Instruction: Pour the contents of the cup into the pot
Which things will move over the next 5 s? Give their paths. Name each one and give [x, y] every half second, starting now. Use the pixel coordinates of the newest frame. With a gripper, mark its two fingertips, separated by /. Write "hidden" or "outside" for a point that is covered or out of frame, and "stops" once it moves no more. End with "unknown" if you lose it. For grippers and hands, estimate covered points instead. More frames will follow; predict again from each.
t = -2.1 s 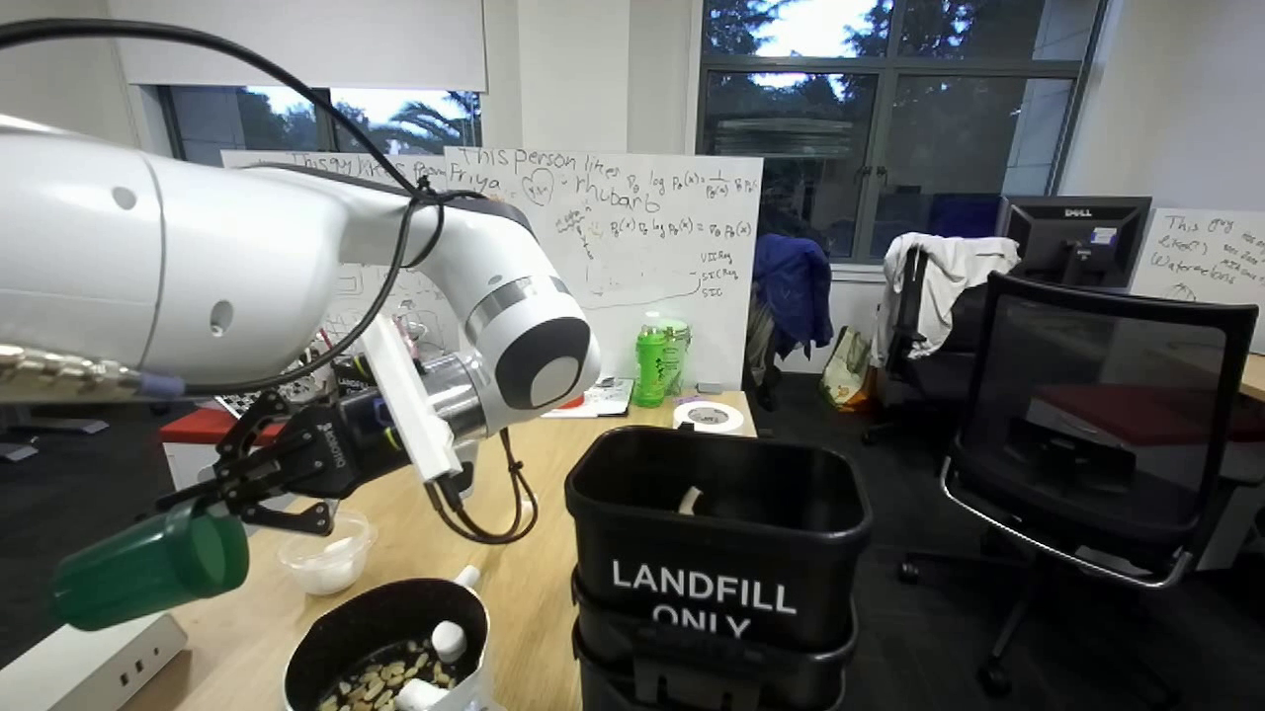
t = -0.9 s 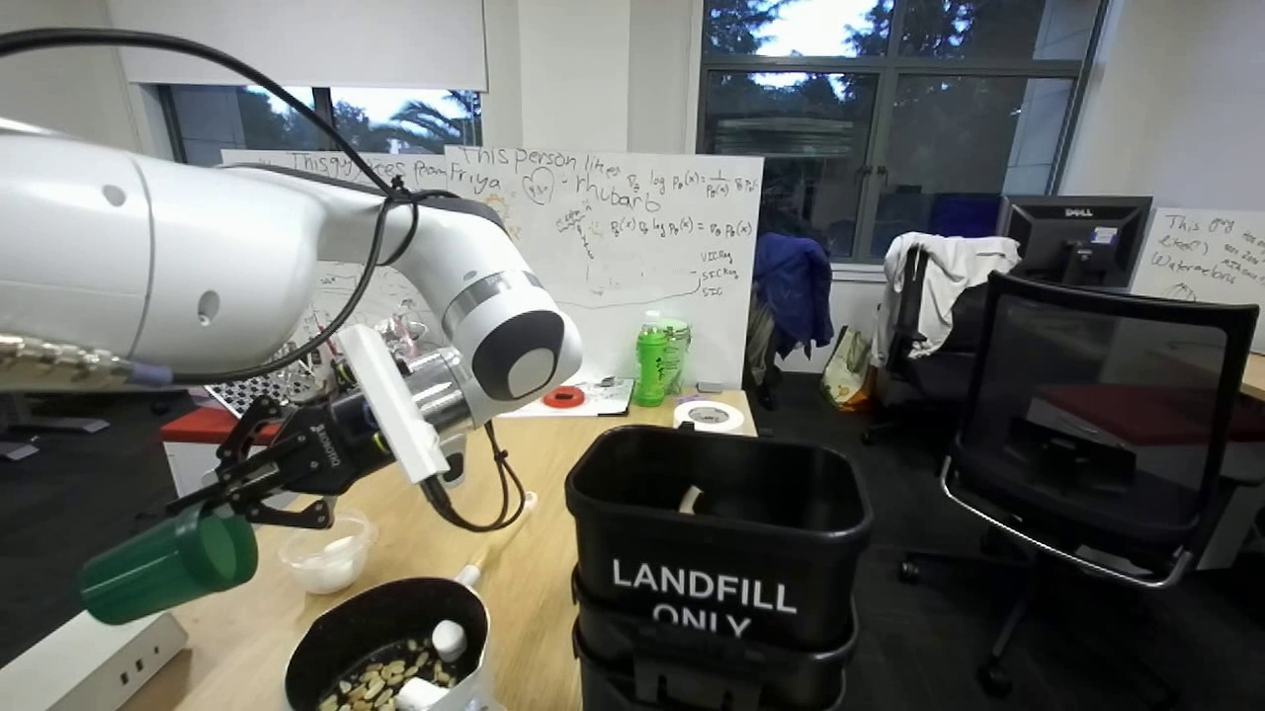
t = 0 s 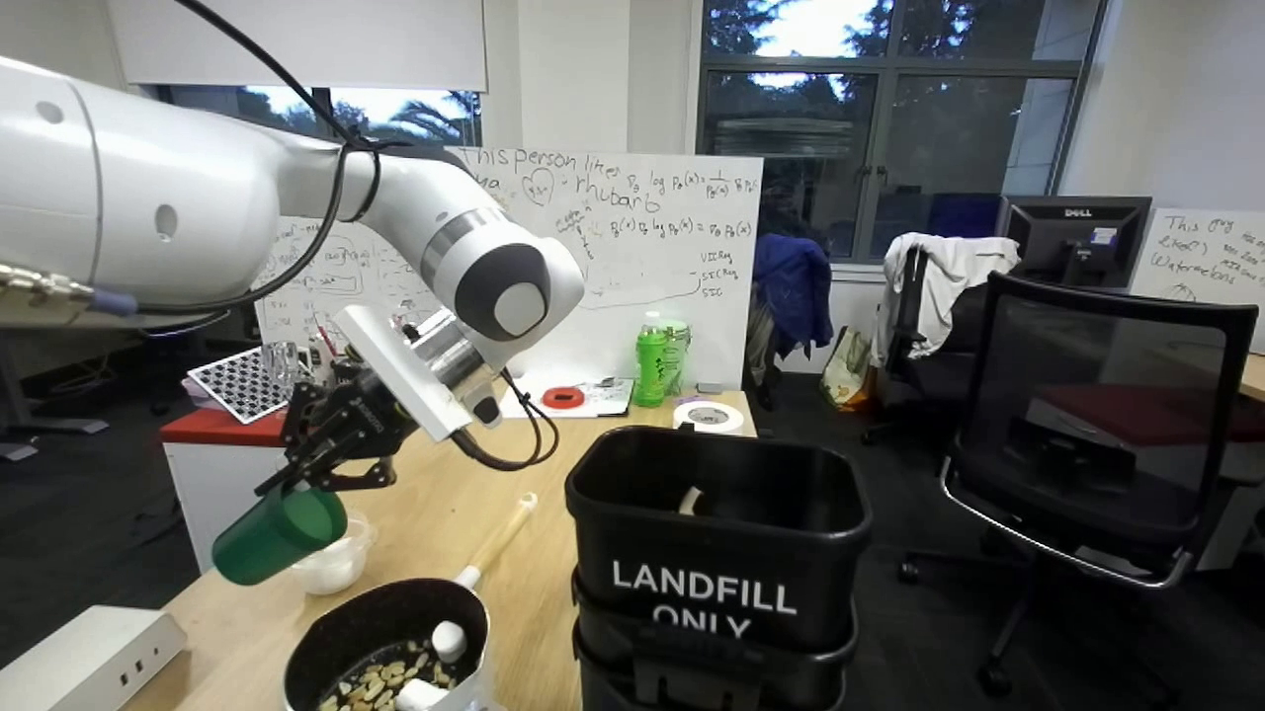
green plastic cup: [279, 533] [340, 511] [406, 477] [407, 474] [409, 476] [467, 462] [419, 486] [272, 544] [223, 565] [230, 555] [237, 543]
gripper: [265, 506]/[262, 501] [331, 488]/[328, 484] [398, 451]/[396, 447] [397, 455]/[394, 451] [399, 458]/[396, 454] [461, 442]/[459, 438] [408, 467]/[406, 463] [207, 529]/[205, 523] [215, 532]/[212, 526] [238, 526]/[236, 520] [193, 520]/[191, 514]

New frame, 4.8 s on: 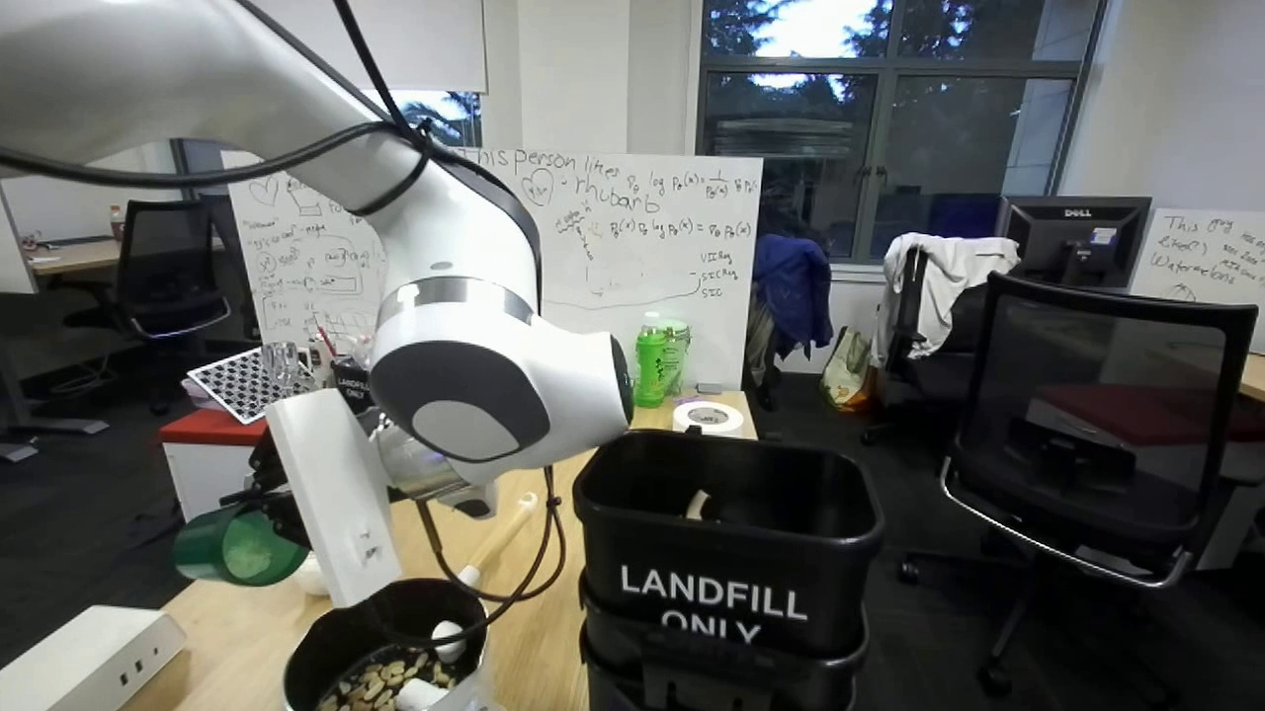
gripper: [235, 518]/[233, 512] [116, 530]/[113, 524] [206, 487]/[203, 482] [250, 477]/[247, 472] [253, 477]/[251, 472] [333, 453]/[332, 447] [319, 465]/[317, 459] [314, 480]/[312, 474] [338, 494]/[335, 489] [345, 493]/[343, 488] [333, 509]/[331, 504]

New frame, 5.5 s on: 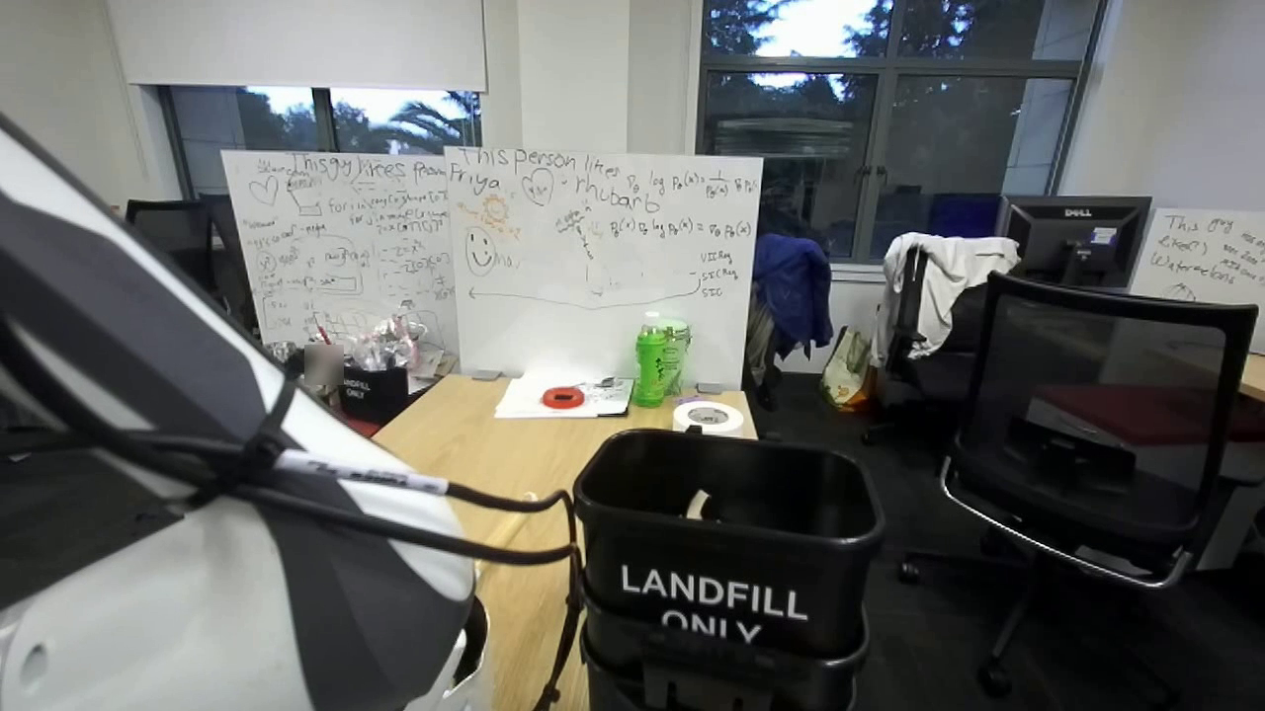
green plastic cup: hidden hidden hidden hidden hidden [383, 500] [382, 490] [379, 475] [376, 460] [355, 464] [327, 475]
gripper: [329, 504]/[326, 499] [338, 483]/[335, 478] [342, 480]/[340, 475] [355, 484]/[354, 480] [362, 493]/[360, 488] [360, 504]/[359, 499] [343, 485]/[341, 480] [344, 471]/[341, 467] [341, 454]/[338, 450] [328, 480]/[324, 476] [298, 489]/[295, 484]

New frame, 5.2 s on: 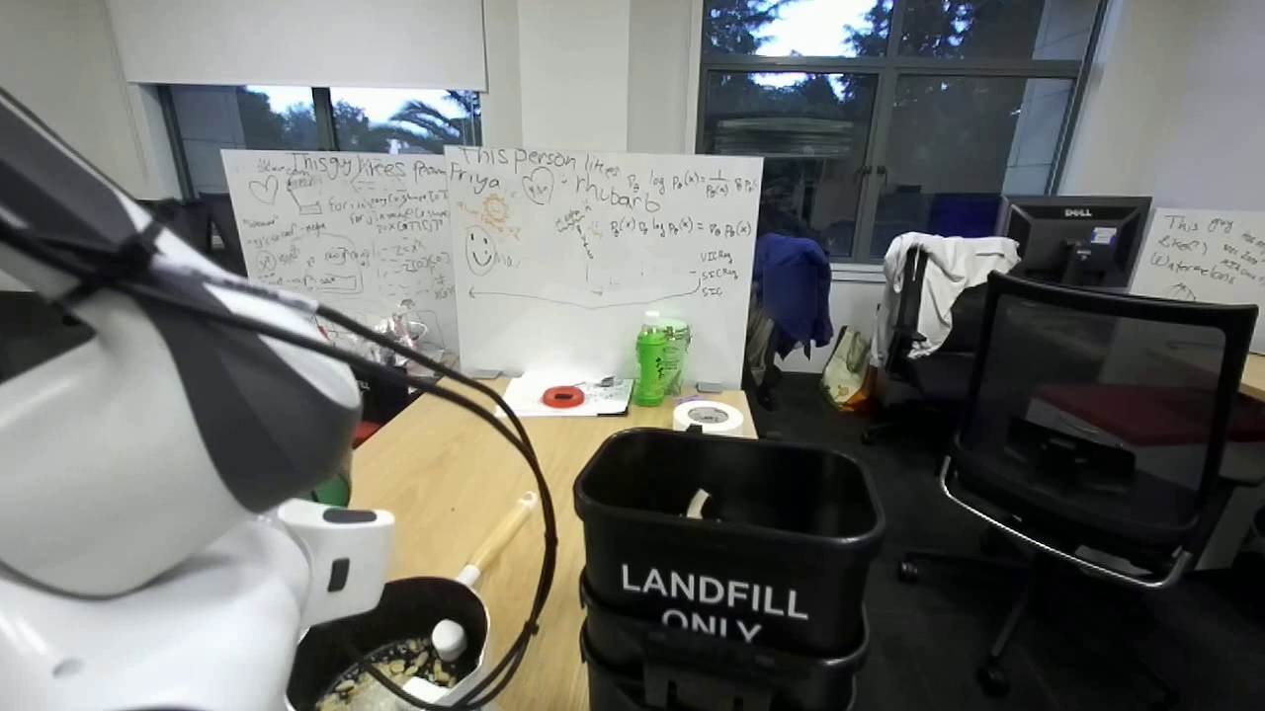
green plastic cup: [316, 480] [301, 524] [285, 569] [270, 614] [255, 678] [231, 703] hidden hidden hidden hidden hidden
gripper: [278, 472]/[274, 468] [255, 493]/[250, 490] [261, 532]/[256, 530] [235, 618]/[229, 618] [208, 701]/[202, 702] outside outside outside outside outside outside

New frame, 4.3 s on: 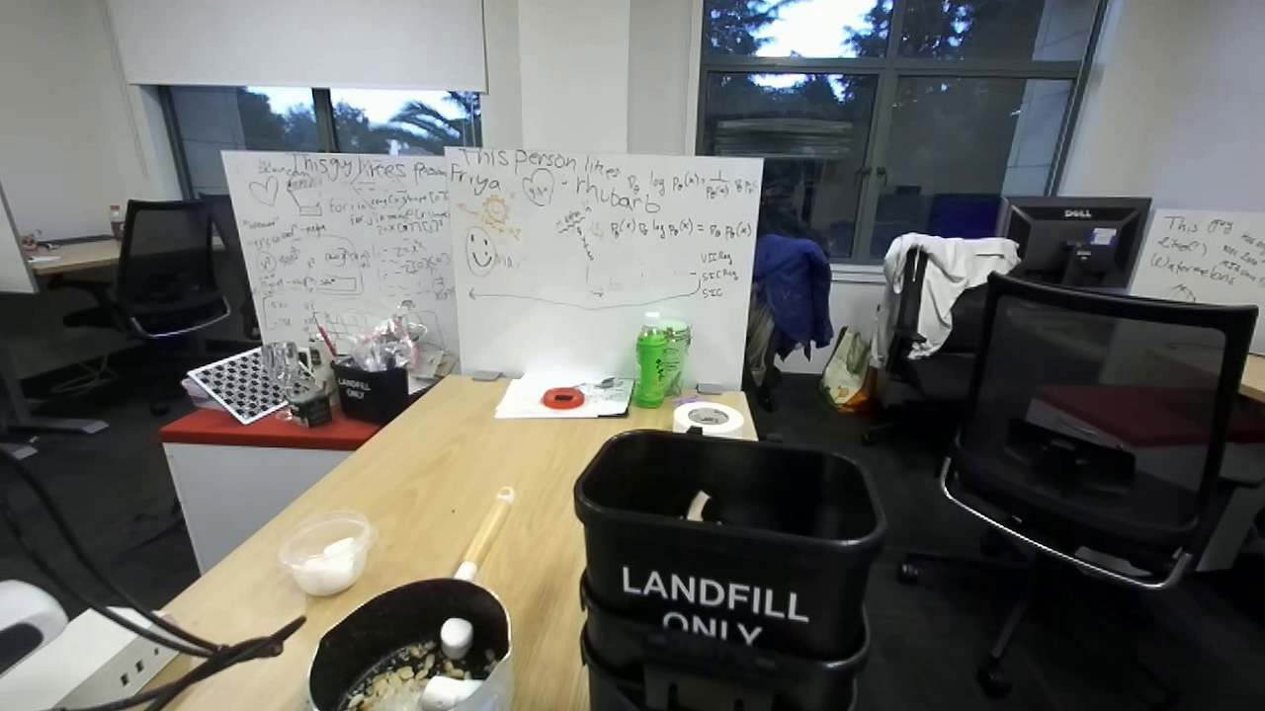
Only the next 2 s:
gripper: outside outside outside outside [132, 704]/outside

